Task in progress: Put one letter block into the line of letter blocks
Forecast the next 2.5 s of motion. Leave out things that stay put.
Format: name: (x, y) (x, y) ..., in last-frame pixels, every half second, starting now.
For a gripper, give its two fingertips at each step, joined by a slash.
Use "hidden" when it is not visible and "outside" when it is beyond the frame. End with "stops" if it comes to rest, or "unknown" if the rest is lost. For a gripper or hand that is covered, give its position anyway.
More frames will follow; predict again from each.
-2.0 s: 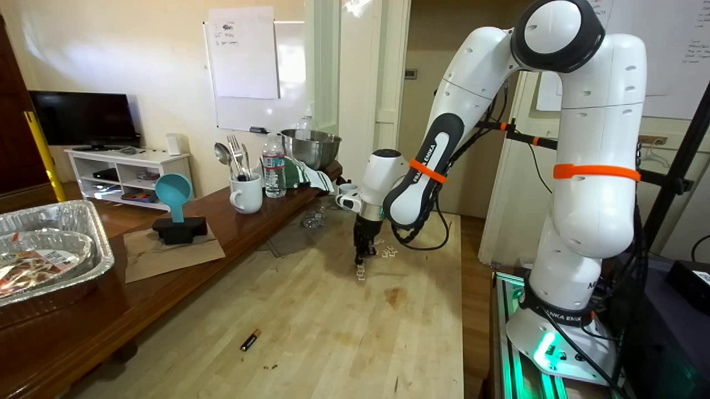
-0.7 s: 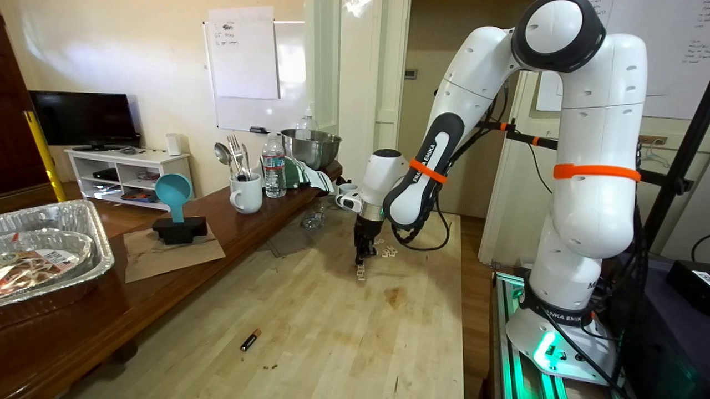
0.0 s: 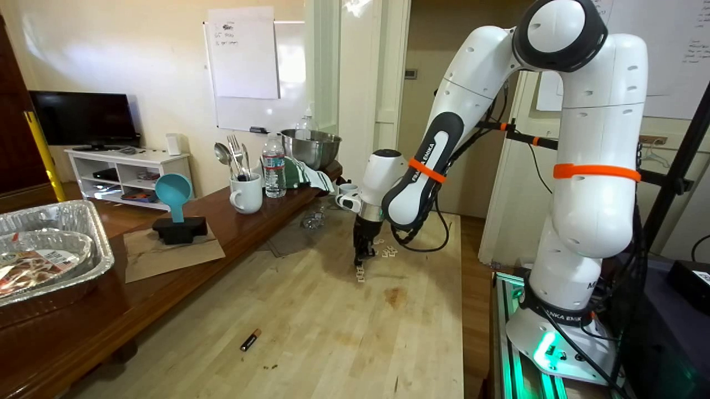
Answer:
gripper: (357, 264)/(357, 264) (355, 260)/(355, 260) (356, 265)/(356, 266) (358, 256)/(362, 267) (361, 246)/(365, 263) (365, 242)/(367, 260)

